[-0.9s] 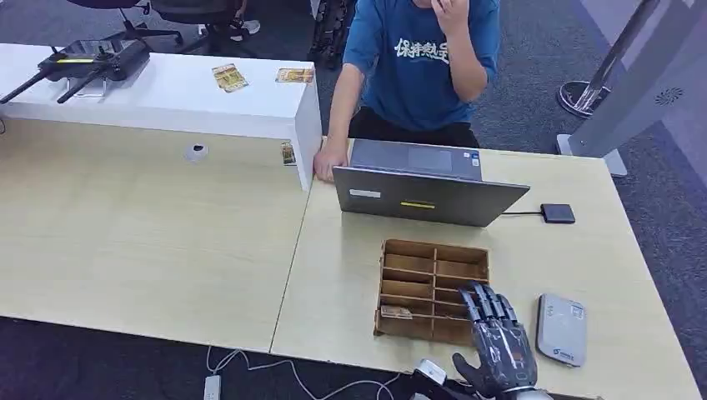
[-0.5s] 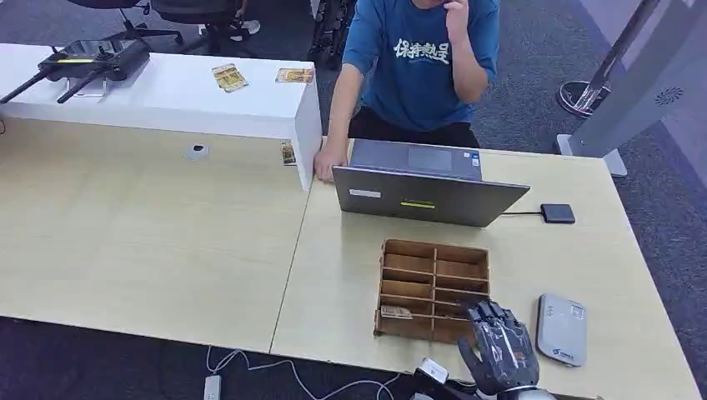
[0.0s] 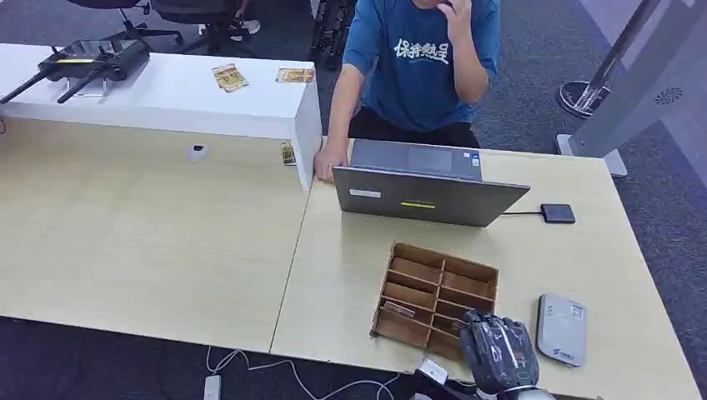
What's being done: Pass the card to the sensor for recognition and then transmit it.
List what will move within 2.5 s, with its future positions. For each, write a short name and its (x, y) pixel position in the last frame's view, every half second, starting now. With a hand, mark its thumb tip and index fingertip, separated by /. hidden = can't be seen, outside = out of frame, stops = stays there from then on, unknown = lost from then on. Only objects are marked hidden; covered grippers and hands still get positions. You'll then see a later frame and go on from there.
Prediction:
yellow printed card: hidden (466, 327) (465, 304) (491, 275) (560, 207) (601, 140)
robot hand: (464, 330)/(465, 317) (463, 328)/(461, 317) (474, 312)/(474, 300) (506, 285)/(510, 273) (570, 213)/(581, 200) (608, 143)/(622, 128)
human hand on the right: (437, 6)/(451, 0) (449, 2)/(460, 0) (473, 111)/(483, 115) (486, 176)/(495, 183) (490, 164)/(499, 166) (499, 147)/(509, 139)

